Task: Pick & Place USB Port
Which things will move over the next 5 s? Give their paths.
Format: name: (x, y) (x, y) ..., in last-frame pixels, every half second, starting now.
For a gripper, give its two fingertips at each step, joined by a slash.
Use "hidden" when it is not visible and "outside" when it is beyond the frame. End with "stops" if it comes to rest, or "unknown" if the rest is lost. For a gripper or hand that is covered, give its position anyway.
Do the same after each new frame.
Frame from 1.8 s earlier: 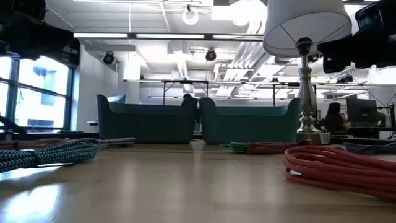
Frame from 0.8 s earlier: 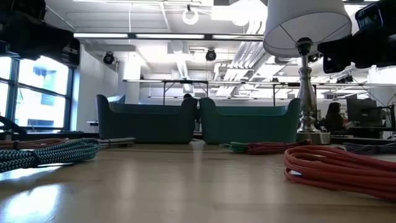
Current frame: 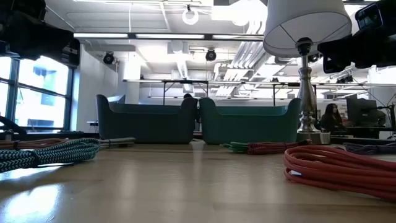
robot's left gripper: (69, 40)/(69, 40) (69, 40)/(69, 40) (69, 40)/(69, 40) (69, 40)/(69, 40) (85, 42)/(85, 42) (87, 39)/(86, 39) (86, 31)/(76, 31) (79, 27)/(64, 26) (79, 26)/(66, 28) (85, 29)/(75, 34) (88, 38)/(79, 42)
robot's right gripper: (319, 46)/(319, 46) (319, 46)/(319, 46) (319, 46)/(319, 46) (314, 50)/(314, 50) (318, 23)/(318, 23) outside outside (290, 50)/(277, 51) (309, 108)/(293, 106) (297, 129)/(284, 126) (306, 145)/(292, 142)

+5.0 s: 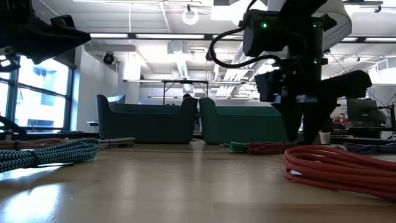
dark red coiled cable: (279, 147) (279, 138) (280, 128) (244, 61) (209, 20) (187, 23) (172, 13) (166, 3) (161, 3) (158, 8) (156, 16)
robot's left gripper: (88, 38)/(79, 42) (88, 38)/(79, 43) (88, 38)/(79, 43) (90, 39)/(81, 45) (90, 39)/(80, 44) (90, 2)/(81, 0) outside outside outside outside outside
robot's right gripper: (306, 145)/(292, 142) (300, 156)/(290, 152) (301, 150)/(301, 150) (251, 56)/(251, 56) (223, 28)/(223, 28) (190, 25)/(190, 25) (176, 12)/(176, 12) outside outside (155, 0)/(155, 0) (155, 4)/(155, 4)

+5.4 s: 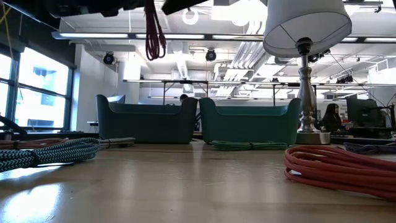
dark red coiled cable: (153, 26) (155, 46) (156, 58) hidden hidden hidden hidden hidden hidden hidden hidden
dark purple coiled cable: (373, 149) (373, 149) (373, 149) (373, 149) (373, 149) (373, 149) (373, 149) (373, 148) (349, 131) (292, 81) (253, 68)
robot's left gripper: outside (159, 52)/(158, 53) (155, 66)/(155, 66) (152, 69)/(149, 73) (172, 16)/(165, 14) (172, 13)/(165, 11) (172, 13)/(165, 12) (170, 20)/(163, 18) (170, 27)/(158, 25) (169, 21)/(151, 18) (158, 11)/(136, 7)
robot's right gripper: (165, 10)/(164, 10) (231, 23)/(227, 17) (250, 26)/(244, 21) (258, 30)/(250, 27) (318, 72)/(310, 69) (382, 121)/(364, 117) (378, 156)/(362, 151) (378, 161)/(375, 161) (363, 143)/(362, 142) (281, 66)/(281, 66) (237, 63)/(238, 62)

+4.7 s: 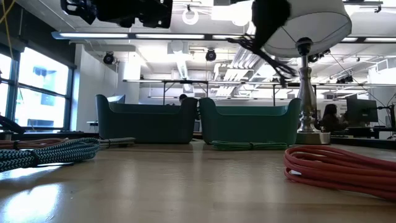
dark purple coiled cable: (264, 56) (249, 72) hidden hidden hidden hidden hidden hidden hidden hidden hidden
grey coiled cable: (108, 143) (108, 143) (108, 143) (108, 143) (108, 143) (108, 143) (112, 143) (116, 144) (125, 129) (138, 65) (143, 18)
robot's left gripper: (163, 12)/(143, 9) (155, 23)/(133, 19) (152, 26)/(130, 19) (131, 53)/(118, 51) (116, 97)/(112, 97) (105, 127)/(101, 129) (97, 139)/(93, 142) (89, 155)/(87, 156) (109, 141)/(109, 141) (134, 58)/(134, 58) (136, 2)/(136, 2)
robot's right gripper: (255, 53)/(255, 53) (240, 70)/(241, 69) (238, 70)/(240, 69) (239, 47)/(235, 48) (248, 27)/(243, 28) (259, 16)/(252, 18) (267, 8)/(259, 11) outside/(267, 2) outside (305, 5)/(294, 6) outside

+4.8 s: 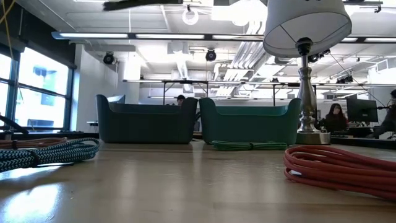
grey coiled cable: (143, 2) (142, 41) (142, 79) hidden hidden hidden hidden hidden hidden hidden hidden
pinkish brown coiled cable: (24, 145) (24, 145) (24, 145) (24, 145) (24, 145) (24, 145) (24, 145) (24, 145) (24, 145) (50, 117) (95, 71)
robot's left gripper: (138, 5)/(138, 5) (127, 26)/(127, 26) (137, 79)/(137, 79) (140, 83)/(139, 83) (89, 75)/(85, 71) (71, 59)/(63, 56) (34, 88)/(17, 87) (29, 113)/(4, 111) (25, 133)/outside (18, 152)/(11, 154) (76, 124)/(75, 124)
robot's right gripper: (314, 1)/(305, 1) outside outside outside outside outside outside outside outside outside outside

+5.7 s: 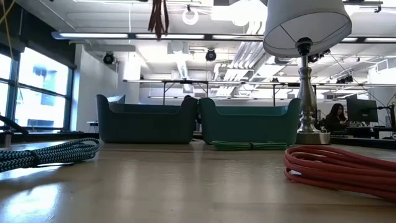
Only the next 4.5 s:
pinkish brown coiled cable: (158, 6) (162, 12) (163, 7) (162, 7) (195, 23) (238, 48) (250, 68) (252, 79) hidden hidden
robot's left gripper: outside outside outside outside outside (159, 27)/(153, 29) (145, 56)/(138, 60) (141, 63)/(134, 67) (130, 77)/(123, 81) (129, 83)/(122, 88)
robot's right gripper: outside outside outside outside outside (238, 38)/(238, 38) (243, 70)/(243, 69) (242, 77)/(243, 75) (257, 77)/(255, 76) (338, 37)/(329, 51)

